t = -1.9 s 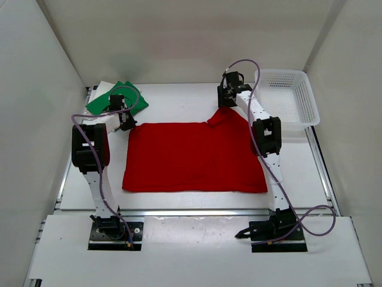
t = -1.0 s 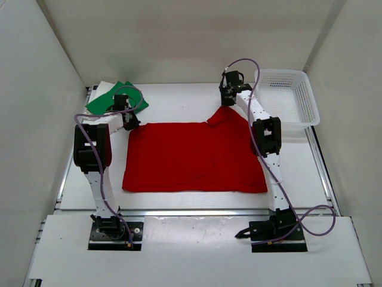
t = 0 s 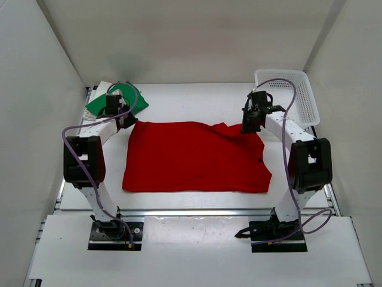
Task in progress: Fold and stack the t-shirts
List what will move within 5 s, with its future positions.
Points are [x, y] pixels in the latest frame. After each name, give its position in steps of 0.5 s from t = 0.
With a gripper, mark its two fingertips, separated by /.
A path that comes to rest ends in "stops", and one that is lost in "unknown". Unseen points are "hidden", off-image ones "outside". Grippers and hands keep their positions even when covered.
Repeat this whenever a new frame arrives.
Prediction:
red t-shirt: [196, 157] [196, 163] [196, 166] stops
robot's left gripper: [136, 121]/[136, 121] [125, 129]/[125, 129] [122, 141]/[122, 141] [122, 153]/[125, 149] [151, 147]/[154, 145] [155, 151]/[158, 150] [156, 150]/[159, 149] [165, 149]/[168, 148] [176, 158]/[179, 157] [169, 157]/[172, 156] [168, 156]/[171, 154]
robot's right gripper: [241, 132]/[243, 132] [253, 141]/[255, 142] [255, 160]/[256, 161] [253, 170]/[257, 172] [229, 153]/[237, 154] [225, 154]/[226, 154] [219, 172]/[221, 172] [243, 151]/[244, 151] [249, 152]/[254, 156] [254, 152]/[255, 153] [253, 155]/[257, 158]

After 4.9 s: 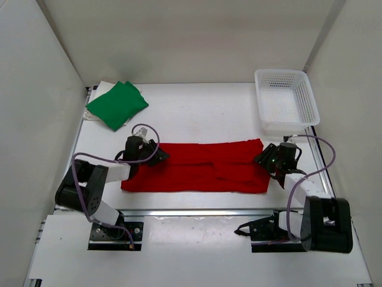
red t-shirt: [196, 167] [196, 167] [193, 168] [181, 150] [177, 133] [177, 133] [182, 134] [195, 139] [201, 140] [201, 148] [201, 141]
robot's left gripper: [166, 157]/[169, 155] [170, 157]/[173, 156] [160, 157]/[162, 156] [160, 149]/[162, 148] [156, 156]/[159, 155] [151, 157]/[155, 156] [152, 160]/[156, 159] [159, 176]/[174, 176] [175, 188]/[180, 189] [177, 198]/[177, 198] [174, 192]/[174, 192]
robot's right gripper: [255, 157]/[260, 161] [245, 176]/[246, 177] [242, 175]/[243, 175] [211, 134]/[212, 134] [191, 98]/[199, 97] [176, 167]/[185, 166] [182, 163]/[183, 163] [226, 173]/[234, 175] [229, 187]/[232, 187] [226, 196]/[228, 196] [229, 193]/[230, 193]

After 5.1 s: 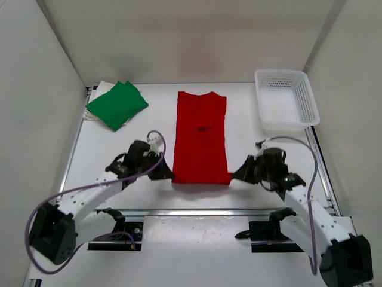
red t-shirt: [201, 139] [202, 128] [203, 124] [203, 124] [202, 124] [202, 124] [202, 124] [202, 124] [202, 124] [201, 130] [197, 162]
robot's left gripper: [175, 176]/[175, 176] [177, 133]/[177, 133] [178, 124]/[179, 124] [183, 127]/[187, 126] [185, 155]/[188, 154] [185, 155]/[187, 154] [180, 149]/[183, 147] [169, 154]/[182, 150] [177, 156]/[179, 155] [176, 159]/[176, 159] [166, 192]/[166, 192]
robot's right gripper: [231, 176]/[233, 176] [227, 125]/[228, 126] [227, 123]/[228, 123] [225, 123]/[227, 123] [199, 135]/[200, 135] [205, 109]/[206, 109] [222, 152]/[223, 152] [225, 152]/[229, 153] [224, 156]/[228, 157] [225, 161]/[226, 161] [222, 201]/[223, 201]

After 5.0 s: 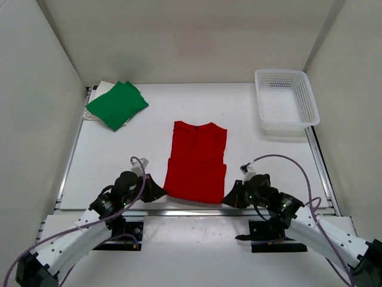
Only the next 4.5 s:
red t-shirt: [197, 163] [199, 142] [199, 132] [199, 132] [198, 132] [200, 132] [205, 131] [193, 126] [162, 116] [131, 106]
robot's left gripper: [166, 192]/[166, 192] [174, 116]/[174, 116] [168, 121]/[176, 115] [185, 117]/[191, 114] [175, 120]/[181, 114] [161, 127]/[173, 121] [179, 136]/[184, 134] [197, 99]/[197, 99] [111, 86]/[114, 83] [95, 122]/[100, 108]
robot's right gripper: [222, 201]/[223, 201] [228, 120]/[229, 120] [224, 111]/[227, 113] [216, 116]/[217, 116] [218, 126]/[219, 126] [214, 120]/[221, 123] [220, 126]/[228, 129] [232, 139]/[237, 143] [226, 142]/[231, 146] [219, 146]/[226, 149]

